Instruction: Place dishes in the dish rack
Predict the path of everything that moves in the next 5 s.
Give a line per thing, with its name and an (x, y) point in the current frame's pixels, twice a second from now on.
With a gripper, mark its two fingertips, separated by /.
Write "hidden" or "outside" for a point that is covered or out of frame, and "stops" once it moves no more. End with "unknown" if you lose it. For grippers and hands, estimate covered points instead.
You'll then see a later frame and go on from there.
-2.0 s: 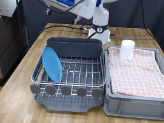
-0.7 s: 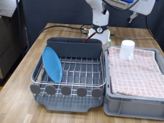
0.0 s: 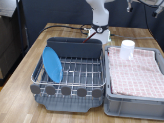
gripper: (130, 12)/(151, 16) (145, 10)/outside (143, 17)/(160, 19) (136, 33)/(152, 33) (133, 39)/(149, 39) (128, 47)/(143, 46) (126, 52)/(142, 51) (125, 55)/(140, 54) (124, 56)/(140, 56) (128, 57)/(136, 56) (131, 56)/(133, 56)

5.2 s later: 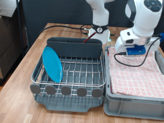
white mug: (128, 49) (129, 47) (128, 43) (123, 40) (117, 41) (109, 43) (106, 47) (106, 55) (105, 62) (102, 69) (99, 75)
gripper: (132, 56)/(133, 56) (133, 53)/(134, 53) (132, 48)/(133, 48) (129, 44)/(131, 44) (120, 44)/(122, 44) (114, 45)/(115, 45) (108, 51)/(110, 51) (107, 58)/(109, 59) (110, 66)/(112, 66) (109, 73)/(110, 73) (105, 80)/(107, 80)

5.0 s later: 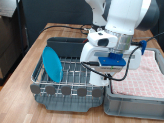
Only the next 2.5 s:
white mug: (99, 75) (97, 81) (96, 85) (97, 90) (98, 94) (97, 99)
gripper: (105, 80)/(107, 80) (102, 86)/(104, 86) (101, 90)/(103, 90) (102, 95)/(104, 95) (102, 98)/(104, 98) (100, 100)/(111, 99)

